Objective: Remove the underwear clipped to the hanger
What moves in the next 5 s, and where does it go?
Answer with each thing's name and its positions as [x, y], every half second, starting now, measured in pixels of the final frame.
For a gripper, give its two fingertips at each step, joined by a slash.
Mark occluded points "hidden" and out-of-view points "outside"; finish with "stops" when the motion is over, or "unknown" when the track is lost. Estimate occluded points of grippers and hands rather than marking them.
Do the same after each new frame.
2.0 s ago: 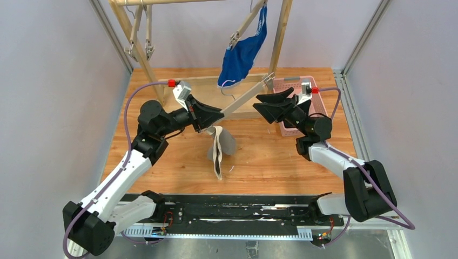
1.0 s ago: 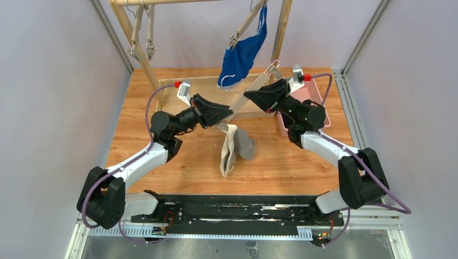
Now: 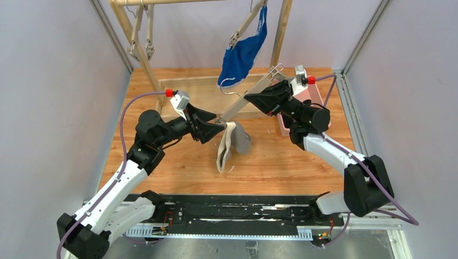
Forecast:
grey underwear with cream waistband: [232, 143] [235, 144] [233, 156] stops
wooden clip hanger: [250, 94] [251, 94] [251, 94] [251, 95] [246, 98] [245, 98] [240, 95] [209, 98] [181, 105] [183, 94] [183, 55]
robot's left gripper: [216, 115]/[224, 126] [216, 119]/[222, 126] [219, 123]/[219, 123] [216, 113]/[221, 121] [222, 113]/[225, 119] [227, 119]/[227, 120] [227, 118]/[227, 119] [195, 117]/[195, 118] [171, 133]/[171, 133] [174, 112]/[174, 112] [176, 77]/[176, 77]
robot's right gripper: [245, 94]/[245, 92] [247, 94]/[247, 92] [247, 93]/[247, 92] [246, 94]/[246, 93] [242, 97]/[242, 95] [241, 97]/[241, 95] [241, 102]/[241, 88] [229, 119]/[235, 106] [232, 153]/[241, 140] [236, 161]/[246, 148] [240, 155]/[241, 154]

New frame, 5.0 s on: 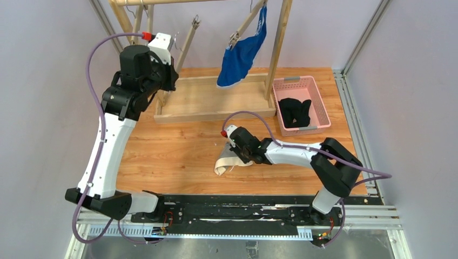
grey underwear with cream waistband: [233, 158] [272, 112] [301, 105] [297, 109] [295, 114] [295, 115] stops
wooden clip hanger: [183, 52] [182, 40] [175, 30] [170, 24] [169, 22] [166, 24] [161, 24] [156, 25] [154, 26] [153, 30] [158, 29]
robot's left gripper: [176, 74]/[177, 74] [177, 62]/[177, 62] [172, 50]/[173, 50] [170, 39]/[170, 39] [169, 32]/[169, 32] [162, 35]/[172, 35] [145, 34]/[162, 35] [179, 32]/[197, 38] [205, 25]/[221, 33] [226, 7]/[241, 15] [230, 13]/[244, 20]
robot's right gripper: [242, 154]/[243, 154] [279, 115]/[280, 114] [312, 101]/[314, 101] [307, 109]/[308, 109] [303, 116]/[304, 116] [297, 119]/[309, 118] [302, 106]/[316, 105] [309, 95]/[326, 95] [304, 103]/[320, 102] [295, 108]/[311, 106] [291, 114]/[306, 111]

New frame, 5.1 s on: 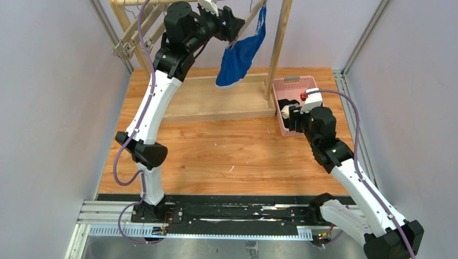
blue underwear: [240, 54] [246, 48] [247, 44] [252, 42] [240, 45] [227, 49] [219, 61] [225, 92] [232, 122] [237, 141] [237, 144]
wooden clip hanger: [246, 23] [250, 18] [250, 15] [250, 14] [239, 18] [229, 21] [221, 34] [227, 65] [233, 97] [238, 117] [240, 117]
robot's left gripper: [230, 13]/[244, 20] [232, 21]/[245, 27] [237, 26]/[242, 29] [240, 28]/[241, 28] [229, 26]/[229, 26] [220, 32]/[221, 32] [208, 52]/[208, 52] [196, 101]/[196, 101] [212, 124]/[212, 124] [218, 127]/[218, 127] [219, 127]/[220, 127]
robot's right gripper: [291, 114]/[306, 112] [288, 115]/[303, 112] [288, 116]/[304, 112] [288, 117]/[303, 113] [286, 118]/[300, 114] [284, 118]/[298, 113] [279, 119]/[294, 114] [269, 102]/[288, 93] [275, 99]/[282, 83] [275, 110]/[277, 90] [268, 108]/[268, 97]

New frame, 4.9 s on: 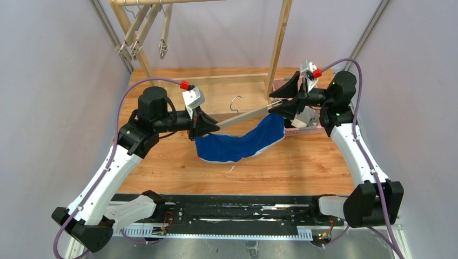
blue underwear: [242, 142] [206, 154] [214, 164] [218, 160] [221, 155] [226, 153] [228, 150] [228, 145] [230, 142] [227, 157] [234, 163]
wooden clip hanger: [240, 117] [240, 118] [237, 115] [238, 105] [240, 95] [242, 92] [242, 87] stops
robot's left gripper: [219, 127]/[219, 127] [219, 128]/[219, 128] [217, 125]/[217, 125] [213, 114]/[213, 115] [220, 111]/[220, 111] [225, 109]/[225, 110] [225, 106]/[225, 107] [224, 102]/[229, 111] [220, 109]/[226, 120] [223, 117]/[224, 119] [215, 107]/[222, 118]
robot's right gripper: [269, 109]/[269, 96] [267, 107]/[267, 101] [272, 99]/[281, 85] [275, 103]/[282, 94] [256, 95]/[258, 83] [247, 91]/[247, 80] [243, 83]/[243, 81] [241, 85]/[241, 84] [245, 86]/[245, 84] stops

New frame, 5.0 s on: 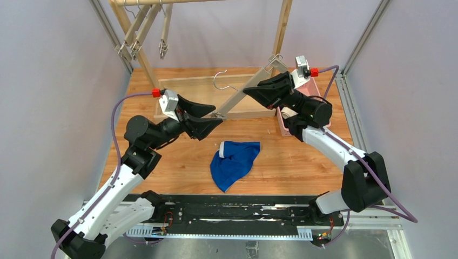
blue underwear: [234, 163] [234, 163] [234, 163] [234, 163] [234, 163] [233, 164] [240, 151] [270, 115] [294, 95] [291, 103] [290, 108]
wooden clip hanger: [245, 88] [244, 89] [243, 88] [236, 84] [213, 92] [208, 85] [204, 63] [200, 42] [198, 33] [190, 25] [187, 19]
robot's left gripper: [216, 107]/[222, 118] [225, 106]/[228, 111] [229, 111]/[229, 112] [218, 107]/[218, 107] [196, 114]/[196, 114] [200, 100]/[200, 100] [195, 76]/[195, 76] [194, 60]/[194, 60] [191, 53]/[192, 53] [182, 41]/[182, 41] [188, 33]/[189, 33]
robot's right gripper: [244, 87]/[244, 86] [244, 88]/[244, 87] [244, 88]/[244, 87] [241, 104]/[241, 91] [227, 145]/[237, 132] [229, 172]/[238, 159] [241, 159]/[241, 159] [282, 107]/[283, 107] [311, 92]/[312, 92] [298, 104]/[299, 104] [293, 111]/[294, 111]

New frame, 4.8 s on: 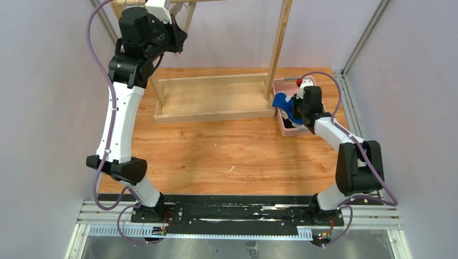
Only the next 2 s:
robot's left gripper: [185, 33]/[185, 33] [188, 33]/[188, 33] [180, 37]/[193, 38] [172, 44]/[192, 48] [166, 78]/[187, 86]
robot's right gripper: [294, 109]/[295, 109] [292, 111]/[293, 111] [290, 112]/[295, 112] [301, 97]/[312, 96] [322, 89]/[343, 92]

